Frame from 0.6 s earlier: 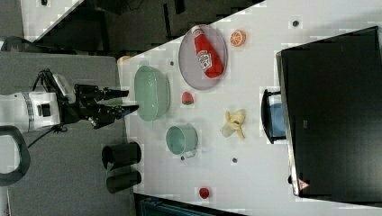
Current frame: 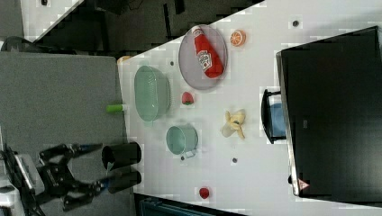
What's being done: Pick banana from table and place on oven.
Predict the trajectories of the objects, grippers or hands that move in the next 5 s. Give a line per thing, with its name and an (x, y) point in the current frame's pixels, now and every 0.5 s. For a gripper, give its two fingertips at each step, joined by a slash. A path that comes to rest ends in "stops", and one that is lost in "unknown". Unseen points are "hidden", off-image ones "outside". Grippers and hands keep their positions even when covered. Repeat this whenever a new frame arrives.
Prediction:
yellow plush peeled banana: (234, 124) (234, 124) (234, 124) (234, 123) (234, 121) (223, 118) (202, 114) (201, 111) (250, 108) (299, 105) (335, 122)
black two-finger gripper: (102, 146)/(113, 178) (139, 135)/(151, 163) (177, 124)/(189, 148) (210, 116)/(224, 134) (216, 118)/(226, 132) (208, 120)/(217, 129) (188, 120)/(196, 127) (187, 118)/(194, 125) (233, 115)/(240, 123) (280, 111)/(287, 121) (317, 123)/(324, 137)

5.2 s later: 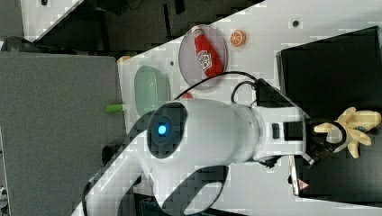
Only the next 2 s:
black two-finger gripper: (332, 129)/(339, 144) (299, 122)/(309, 145) (232, 119)/(243, 142) (165, 116)/(176, 140) (109, 113)/(121, 138)

